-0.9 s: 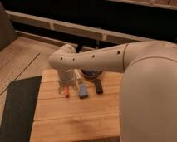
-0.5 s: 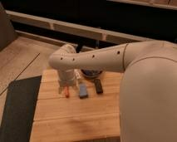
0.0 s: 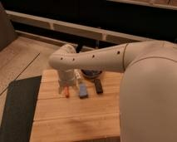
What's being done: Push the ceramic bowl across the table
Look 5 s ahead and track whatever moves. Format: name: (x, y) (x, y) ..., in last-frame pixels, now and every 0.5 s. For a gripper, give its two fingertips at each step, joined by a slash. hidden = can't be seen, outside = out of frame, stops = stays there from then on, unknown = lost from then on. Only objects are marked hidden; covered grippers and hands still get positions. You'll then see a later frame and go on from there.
robot's right gripper: (62, 94)/(79, 92) (62, 94)/(79, 92) (62, 94)/(79, 92) (63, 87)/(80, 86) (64, 85)/(81, 84) (80, 85)/(95, 87) (86, 84)/(100, 86) (88, 85)/(102, 88) (91, 84)/(105, 86) (90, 83)/(103, 83) (90, 76)/(102, 73)

